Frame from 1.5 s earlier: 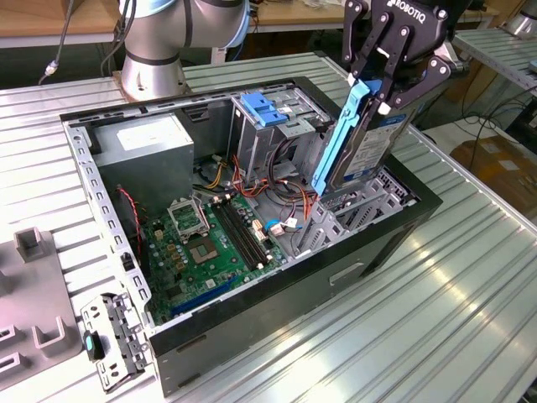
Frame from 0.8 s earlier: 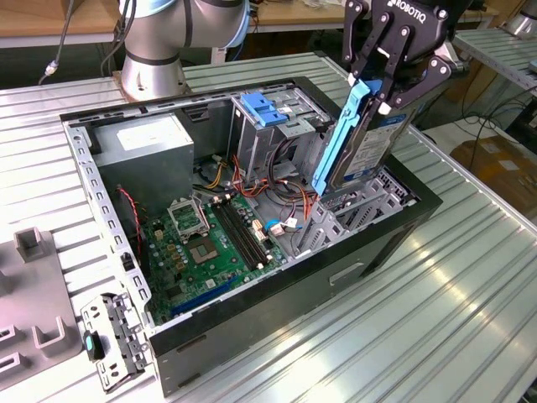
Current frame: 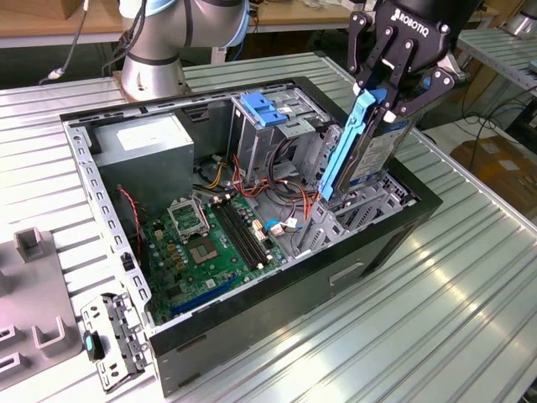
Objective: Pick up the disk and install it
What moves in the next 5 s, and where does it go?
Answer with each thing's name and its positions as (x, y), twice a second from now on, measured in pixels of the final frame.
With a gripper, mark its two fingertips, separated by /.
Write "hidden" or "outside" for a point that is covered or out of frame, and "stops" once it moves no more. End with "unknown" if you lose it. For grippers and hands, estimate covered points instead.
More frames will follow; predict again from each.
hard disk in blue caddy: (367, 147) (366, 151) (365, 155) (364, 161) (357, 178) (350, 195) (343, 212) (341, 218) stops
gripper: (359, 119)/(375, 133) (359, 126)/(375, 140) (361, 128)/(376, 142) (361, 130)/(376, 144) (360, 132)/(375, 146) (358, 130)/(377, 148) (353, 135)/(375, 156) (352, 148)/(366, 162) (353, 166)/(354, 166) (351, 170)/(351, 171) (349, 177)/(349, 177)

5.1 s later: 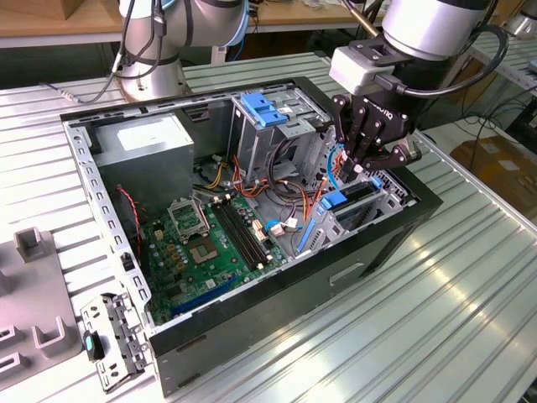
gripper: (349, 177)/(349, 177) (349, 177)/(349, 177) (349, 177)/(349, 177) (351, 176)/(352, 176) (364, 171)/(365, 171) (374, 167)/(374, 168) (376, 165)/(376, 165) (378, 163)/(378, 163) (382, 161)/(382, 161) (387, 158)/(387, 158) (388, 157)/(388, 157)

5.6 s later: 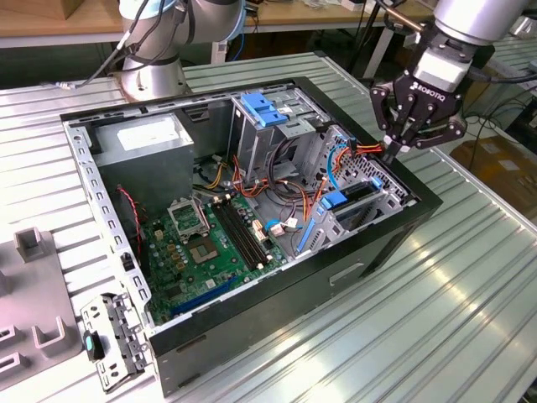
gripper: (389, 157)/(389, 157) (391, 154)/(391, 155) (392, 153)/(392, 153) (392, 153)/(392, 153) (392, 152)/(393, 152) (391, 151)/(395, 152) (389, 148)/(398, 150) (381, 139)/(394, 142) (376, 140)/(392, 144) (375, 142)/(391, 146) (377, 143)/(389, 146)

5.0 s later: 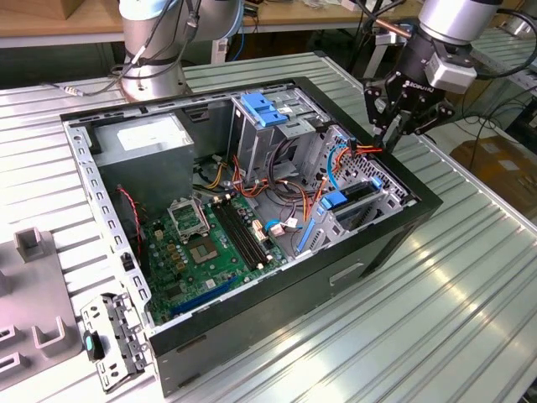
gripper: (377, 143)/(389, 146) (382, 141)/(387, 142) (382, 141)/(386, 142) (378, 142)/(382, 143) (376, 143)/(380, 145) stops

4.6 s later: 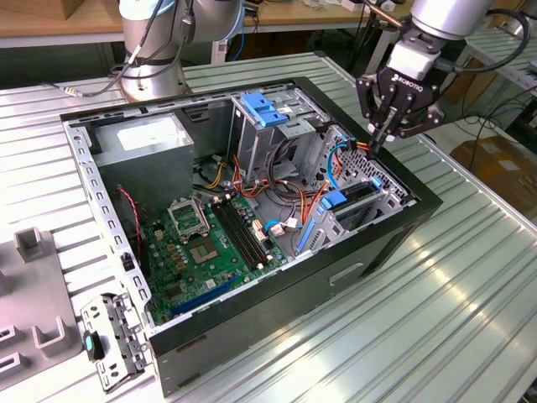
multicoloured power cable with black connector: (354, 149) (354, 149) (354, 150) (353, 151) (352, 152) (351, 153) (350, 155) (349, 158) (349, 162) (348, 165) (348, 167)
gripper: (373, 144)/(377, 147) (373, 145)/(377, 147) (373, 145)/(376, 147) (370, 146)/(373, 149) (369, 146)/(372, 149) (366, 149)/(369, 151) (371, 156)/(374, 159) (366, 161)/(369, 164) (363, 164)/(366, 167) (365, 167)/(368, 170) (365, 170)/(368, 174)

